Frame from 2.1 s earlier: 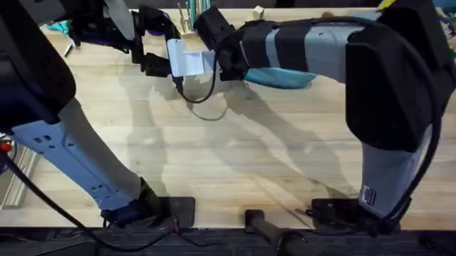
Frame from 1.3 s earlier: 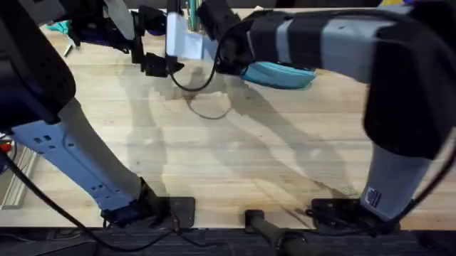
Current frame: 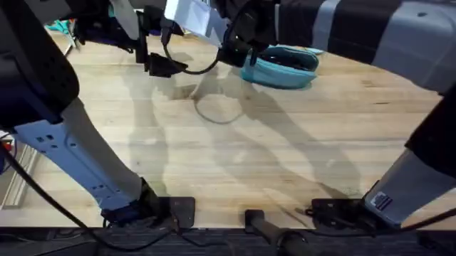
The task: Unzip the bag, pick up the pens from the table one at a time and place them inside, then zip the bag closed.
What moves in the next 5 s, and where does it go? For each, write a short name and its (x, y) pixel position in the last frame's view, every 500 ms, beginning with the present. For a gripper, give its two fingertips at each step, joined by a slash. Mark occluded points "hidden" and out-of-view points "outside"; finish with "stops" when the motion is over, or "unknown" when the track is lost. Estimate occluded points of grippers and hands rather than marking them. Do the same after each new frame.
robot's left gripper: (184, 34)/(188, 62) (203, 41)/(204, 68) (224, 48)/(224, 73) (242, 47)/(241, 72) (243, 48)/(243, 72) (247, 61)/(246, 62) stops
robot's right gripper: (227, 51)/(227, 51) (227, 51)/(227, 51) (227, 51)/(227, 51) (227, 51)/(227, 51) (227, 51)/(227, 51) (227, 51)/(227, 51) (227, 51)/(227, 51) (241, 45)/(241, 45) (262, 41)/(262, 41) (287, 46)/(287, 46) (322, 52)/(322, 52)

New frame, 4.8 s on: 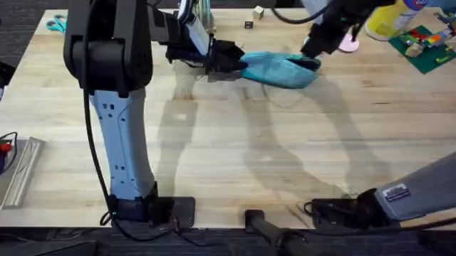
robot's left gripper: (247, 61)/(247, 61) (247, 61)/(247, 61) (247, 58)/(247, 64) (246, 50)/(245, 73) (245, 58)/(244, 79) (245, 23)/(245, 51) (263, 39)/(262, 67) (272, 37)/(269, 68) (273, 36)/(271, 67) (272, 43)/(270, 70) (271, 56)/(271, 59)
robot's right gripper: (306, 52)/(306, 52) (340, 53)/(340, 53) (323, 58)/(332, 47) (304, 66)/(320, 42) (303, 56)/(319, 30) (308, 51)/(325, 23) (310, 60)/(327, 35) (318, 58)/(336, 36) stops

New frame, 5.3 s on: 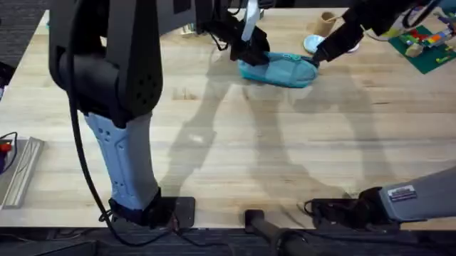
robot's right gripper: (315, 56)/(334, 37) (298, 41)/(319, 40) (295, 53)/(315, 62) (295, 49)/(315, 59) (293, 51)/(315, 62) (281, 49)/(301, 65) (273, 47)/(291, 64) (274, 40)/(289, 60) (277, 34)/(287, 56) (280, 16)/(290, 37) (283, 7)/(293, 26)

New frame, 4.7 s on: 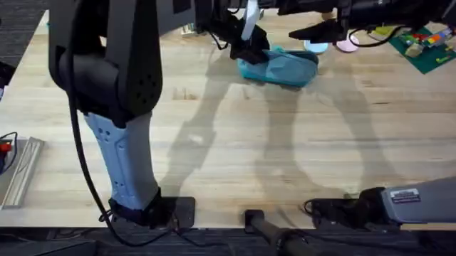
robot's right gripper: (282, 10)/(291, 32) (289, 14)/(306, 27) (298, 19)/(331, 16) (298, 21)/(331, 17) (285, 38)/(315, 35) (275, 43)/(302, 38) (272, 47)/(294, 42) (278, 46)/(285, 44) (282, 44)/(282, 44) (285, 44)/(285, 44) (296, 46)/(296, 46)

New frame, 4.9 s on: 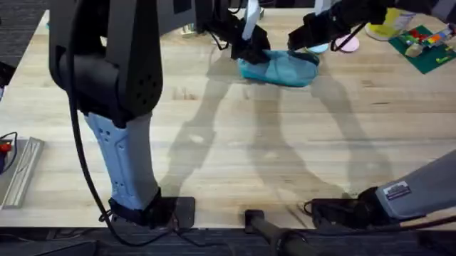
robot's right gripper: (293, 46)/(293, 46) (314, 50)/(314, 50) (342, 46)/(342, 46) (350, 44)/(350, 44) (357, 26)/(395, 22) (352, 36)/(387, 37) (353, 35)/(385, 3) (355, 37)/outside (346, 46)/(363, 2) (337, 71)/(343, 33) (329, 74)/(333, 40)

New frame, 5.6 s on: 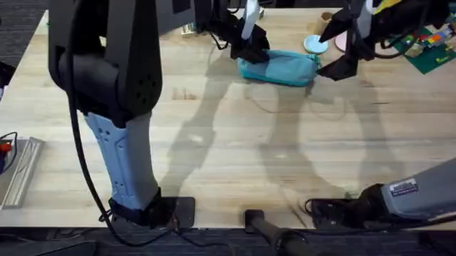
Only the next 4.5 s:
robot's right gripper: (317, 69)/(320, 42) (315, 62)/(317, 47) (314, 61)/(315, 50) (312, 58)/(312, 58) (315, 63)/(315, 63) (332, 70)/(332, 70) (334, 74)/(334, 73) (333, 78)/(333, 78) (330, 85)/(330, 85) (323, 92)/(323, 92)

